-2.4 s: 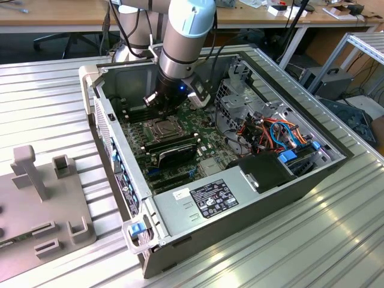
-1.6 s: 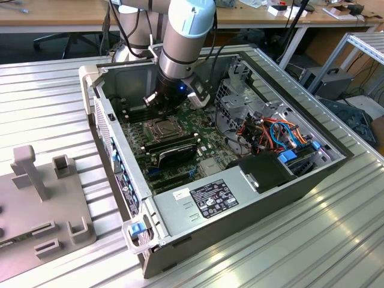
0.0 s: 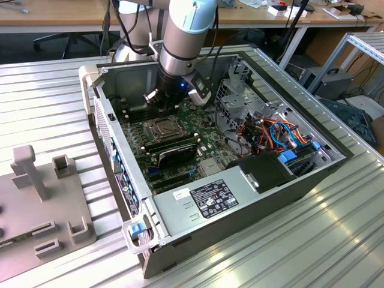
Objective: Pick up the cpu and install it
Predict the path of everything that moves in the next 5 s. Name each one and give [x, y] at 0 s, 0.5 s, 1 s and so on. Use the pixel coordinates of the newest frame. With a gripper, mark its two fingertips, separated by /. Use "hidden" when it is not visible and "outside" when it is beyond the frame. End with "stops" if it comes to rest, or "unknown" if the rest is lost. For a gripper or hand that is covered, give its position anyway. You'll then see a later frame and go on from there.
gripper: [163, 114]/[163, 114] [164, 113]/[163, 113] [164, 112]/[164, 112] [164, 111]/[164, 111] [165, 113]/[165, 113] [167, 116]/[166, 116] [167, 117]/[167, 117] [167, 117]/[167, 117] [167, 117]/[167, 117] [167, 117]/[167, 117] [169, 120]/[168, 120]

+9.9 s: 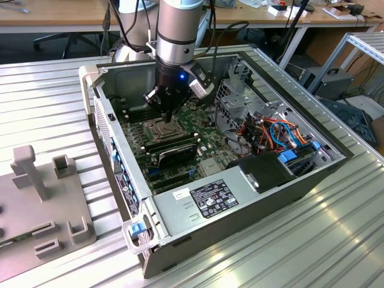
gripper: [167, 120]/[167, 120] [168, 121]/[167, 121] [169, 122]/[169, 122] [171, 123]/[171, 123] [172, 122]/[171, 122] [172, 120]/[172, 120] [172, 120]/[172, 121] [172, 121]/[172, 121] [172, 121]/[172, 121] [173, 122]/[173, 122] [175, 124]/[175, 124]

